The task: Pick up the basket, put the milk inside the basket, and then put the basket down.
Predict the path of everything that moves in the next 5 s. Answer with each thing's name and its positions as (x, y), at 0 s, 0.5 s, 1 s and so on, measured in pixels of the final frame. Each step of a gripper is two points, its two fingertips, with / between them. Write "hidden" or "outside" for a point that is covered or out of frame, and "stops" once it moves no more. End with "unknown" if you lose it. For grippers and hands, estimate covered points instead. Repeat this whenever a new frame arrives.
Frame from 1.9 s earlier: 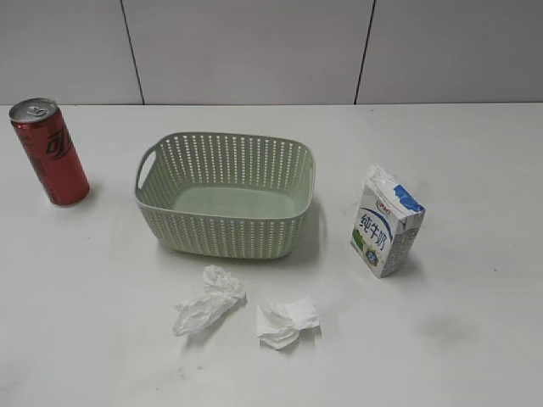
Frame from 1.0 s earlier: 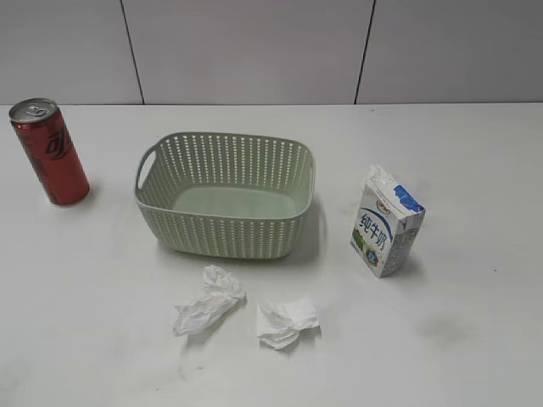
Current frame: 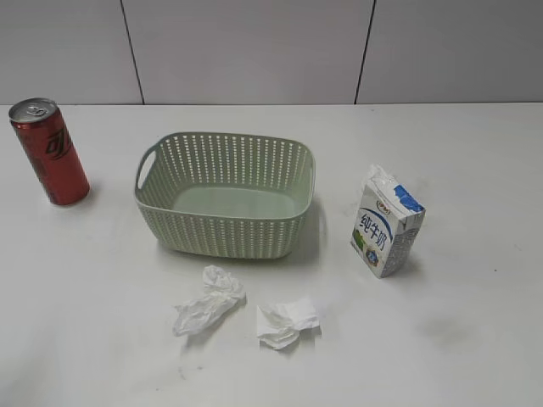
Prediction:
green perforated plastic basket: (225, 194) (225, 194) (225, 194) (225, 191) (224, 185) (224, 178) (224, 175) (222, 177) stops
white and blue milk carton: (387, 226) (387, 226) (387, 226) (387, 226) (387, 226) (387, 226) (387, 226) (387, 226) (387, 226) (387, 226) (395, 212)
robot's left gripper: outside outside/(36, 9) (114, 146)/(160, 158) (156, 181)/(178, 185) (164, 180)/(164, 180) (157, 163)/(157, 163) (157, 163)/(157, 163) (155, 167)/(155, 167) stops
robot's right gripper: outside outside outside outside outside outside outside (405, 198)/(454, 176) (380, 235)/(424, 214) (373, 242)/(400, 228) (382, 228)/(403, 217)

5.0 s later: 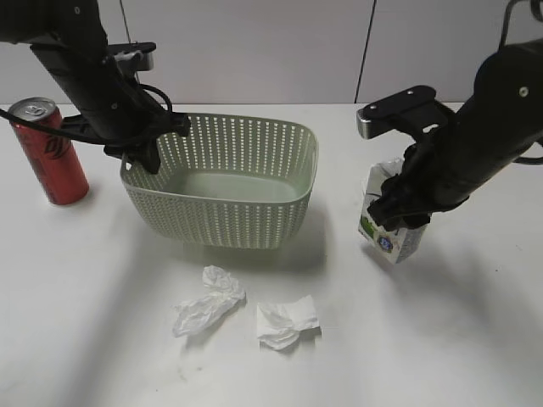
green perforated plastic basket: (221, 179) (221, 177) (223, 178) (223, 179) (227, 174) (235, 160) (240, 177) (242, 186) stops
white and blue milk carton: (395, 211) (376, 86) (300, 135) (257, 163) (261, 157) (267, 142) (269, 159) (270, 169) stops
robot's left gripper: (153, 167)/(153, 167) (154, 166)/(154, 166) (154, 166)/(154, 166) (155, 165)/(155, 165) (158, 163)/(158, 163) (169, 156)/(169, 156) (178, 170)/(178, 170) (162, 174)/(201, 171) (104, 109)/(162, 109) outside/(11, 57) outside
robot's right gripper: (384, 225)/(406, 214) (363, 97)/(387, 86) (244, 128)/(262, 115) (235, 162)/(263, 140) (344, 42)/(390, 19) (511, 200)/outside outside outside outside outside outside

